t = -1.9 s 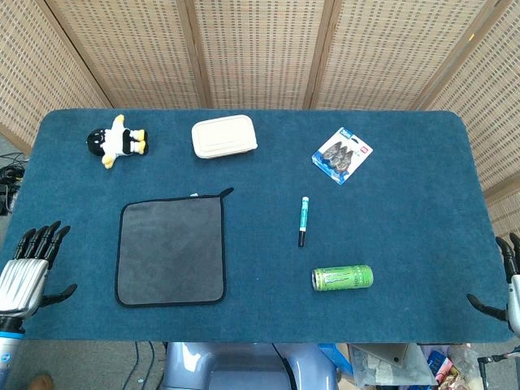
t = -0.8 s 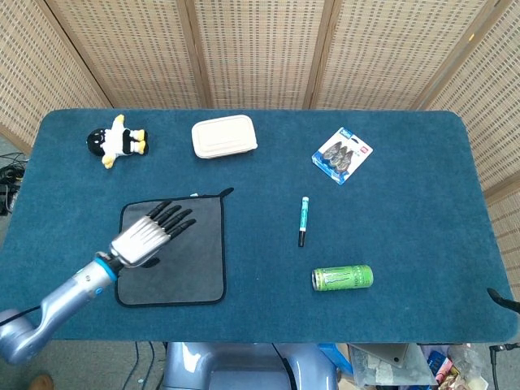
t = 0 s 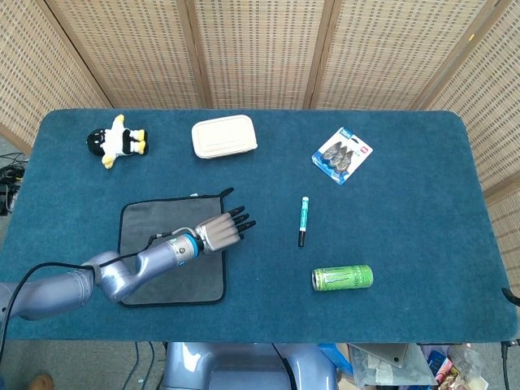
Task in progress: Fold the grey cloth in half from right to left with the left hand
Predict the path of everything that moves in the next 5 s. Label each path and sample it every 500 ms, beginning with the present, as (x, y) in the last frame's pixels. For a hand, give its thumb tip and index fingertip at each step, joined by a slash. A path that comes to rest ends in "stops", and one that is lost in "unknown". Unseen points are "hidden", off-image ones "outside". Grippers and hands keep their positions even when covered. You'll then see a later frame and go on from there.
grey cloth with green underside: (171, 251) (171, 251) (171, 251) (171, 251) (170, 251) (171, 251) (170, 251) (168, 251) (160, 253) (152, 253) (148, 253)
left robot hand: (226, 245)/(243, 237) (226, 247)/(242, 240) (225, 246)/(241, 239) (226, 245)/(241, 239) (222, 243)/(234, 237) (224, 244)/(232, 239) (222, 243)/(229, 238) (211, 242)/(219, 236) (178, 246)/(190, 237) (150, 249)/(162, 238) (138, 251)/(149, 240)
right robot hand: (502, 288)/(518, 234) (502, 288)/(518, 234) (504, 288)/(518, 234) (504, 288)/(518, 234) (502, 288)/(518, 234) (501, 288)/(518, 234) (500, 289)/(518, 234) (497, 289)/(518, 234) (493, 289)/(518, 235) (491, 290)/(518, 235) (488, 290)/(518, 236)

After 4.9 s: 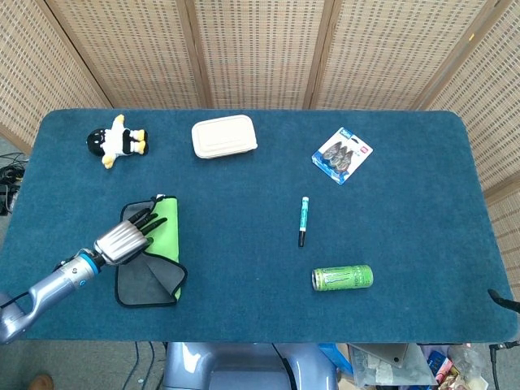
left robot hand: (141, 251)/(152, 240) (132, 252)/(142, 242) (125, 253)/(135, 241) (121, 253)/(131, 242) (117, 254)/(128, 244) (109, 257)/(130, 233) (128, 267)/(154, 243) (156, 282)/(180, 268) (150, 282)/(172, 266) (140, 282)/(162, 264) (136, 284)/(154, 267)

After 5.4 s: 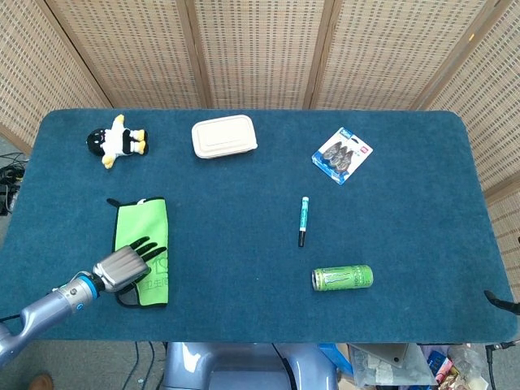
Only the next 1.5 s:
left robot hand: (133, 286)/(149, 271) (115, 297)/(143, 274) (102, 305)/(135, 272) (84, 279)/(97, 227)
right robot hand: (485, 292)/(518, 237) (481, 292)/(513, 238) (479, 293)/(511, 238) (475, 293)/(507, 236)

